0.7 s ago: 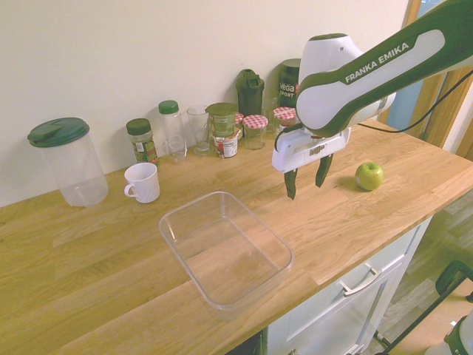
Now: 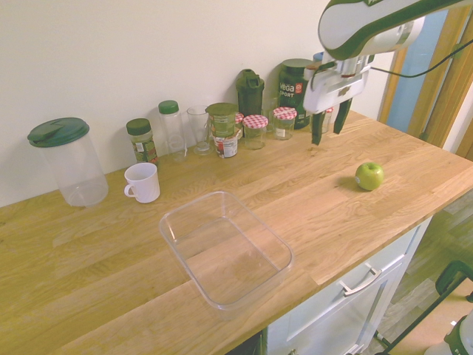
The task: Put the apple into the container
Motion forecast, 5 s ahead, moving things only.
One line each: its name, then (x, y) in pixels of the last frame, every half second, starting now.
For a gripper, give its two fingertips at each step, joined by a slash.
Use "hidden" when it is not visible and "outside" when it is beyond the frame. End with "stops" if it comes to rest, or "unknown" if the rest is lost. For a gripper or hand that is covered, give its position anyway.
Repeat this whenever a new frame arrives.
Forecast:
green apple: (369, 176) (369, 176) (369, 176) (369, 176) (368, 177) (325, 172) (266, 164) (243, 192) (225, 226) (224, 236) (226, 242)
robot gripper: (316, 144)/(336, 133) (330, 159)/(348, 146) (344, 173)/(360, 159) (357, 186)/(371, 171) (356, 187)/(369, 173) (313, 184)/(327, 166) (253, 180)/(270, 157) (230, 208)/(248, 184) (212, 241)/(231, 216) (210, 248)/(231, 222) (210, 250)/(234, 224)

